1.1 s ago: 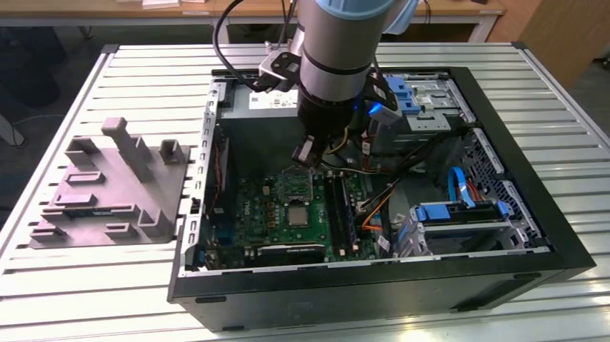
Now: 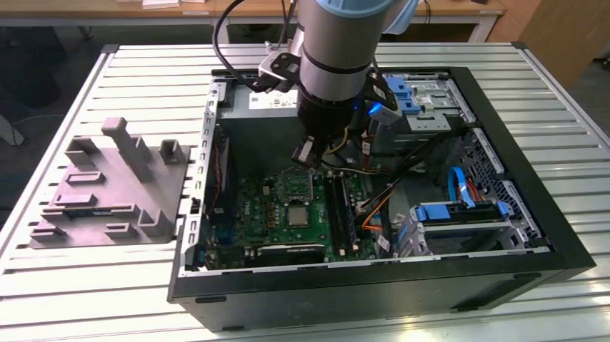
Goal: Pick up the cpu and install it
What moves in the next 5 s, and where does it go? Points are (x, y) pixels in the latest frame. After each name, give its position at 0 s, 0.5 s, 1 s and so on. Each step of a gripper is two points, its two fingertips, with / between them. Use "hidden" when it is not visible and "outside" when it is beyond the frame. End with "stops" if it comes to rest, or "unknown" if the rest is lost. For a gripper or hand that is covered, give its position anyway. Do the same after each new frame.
gripper: (316, 166)/(315, 167) (316, 168)/(316, 169) (316, 169)/(316, 169) (316, 170)/(316, 170) (316, 171)/(316, 171) (316, 173)/(316, 173) (316, 174)/(316, 174) (316, 176)/(316, 176) (316, 177)/(316, 178) stops

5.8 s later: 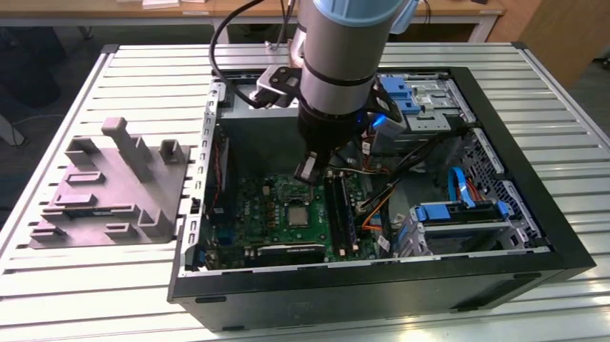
metal CPU socket load plate: (296, 195) (297, 202) (297, 210) (297, 216) stops

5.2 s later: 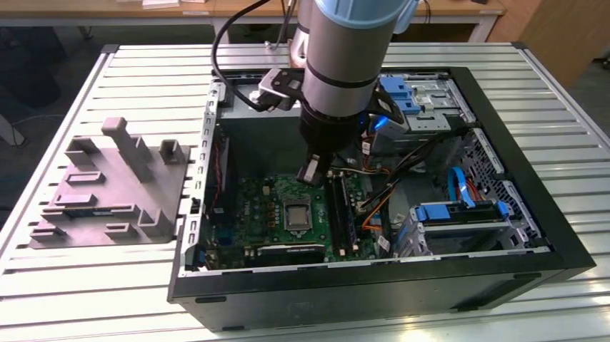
gripper: (319, 185)/(319, 186) (319, 185)/(319, 185) (320, 183)/(320, 183) (321, 180)/(321, 180) (323, 179)/(323, 180) (325, 178)/(325, 179) (326, 176)/(325, 177) stops

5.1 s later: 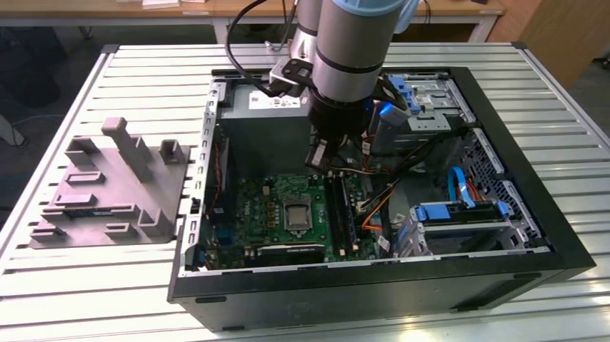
gripper: (324, 172)/(324, 173) (324, 172)/(324, 172) (324, 170)/(324, 171) (323, 170)/(323, 170) (322, 171)/(322, 171) (322, 176)/(322, 176) (321, 178)/(321, 178) (321, 180)/(321, 181) (321, 182)/(321, 183) stops

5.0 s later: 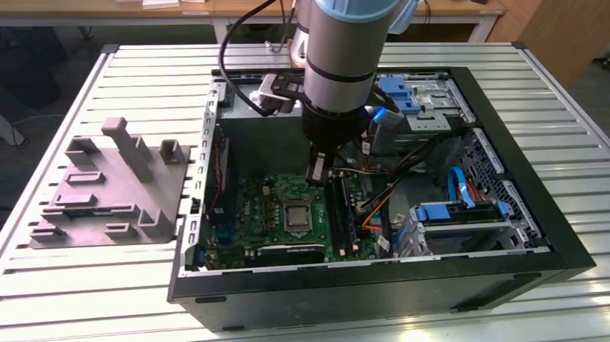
gripper: (320, 186)/(320, 186) (319, 190)/(319, 190) (319, 191)/(319, 192) (320, 193)/(320, 193) (320, 195)/(320, 195) (320, 195)/(320, 195) (320, 195)/(320, 195) (320, 195)/(320, 196) (320, 197)/(320, 197) (320, 201)/(320, 201) (321, 203)/(321, 204)

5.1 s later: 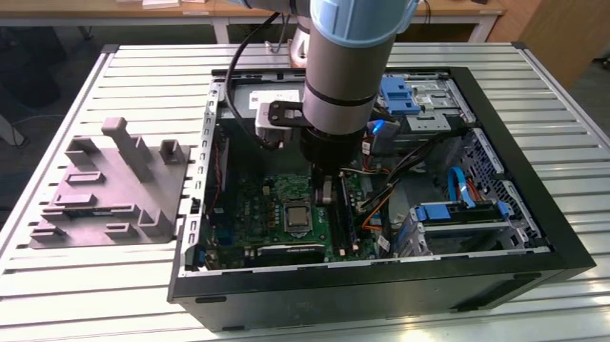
thin metal socket lever: (313, 200) (313, 203) (313, 205) (313, 206) (313, 207) (313, 208) stops
gripper: (321, 204)/(321, 204) (321, 206)/(321, 207) (321, 209)/(321, 210) (321, 212)/(321, 212) (321, 214)/(321, 214) (321, 216)/(321, 216) (321, 218)/(321, 218) (321, 219)/(321, 220) stops

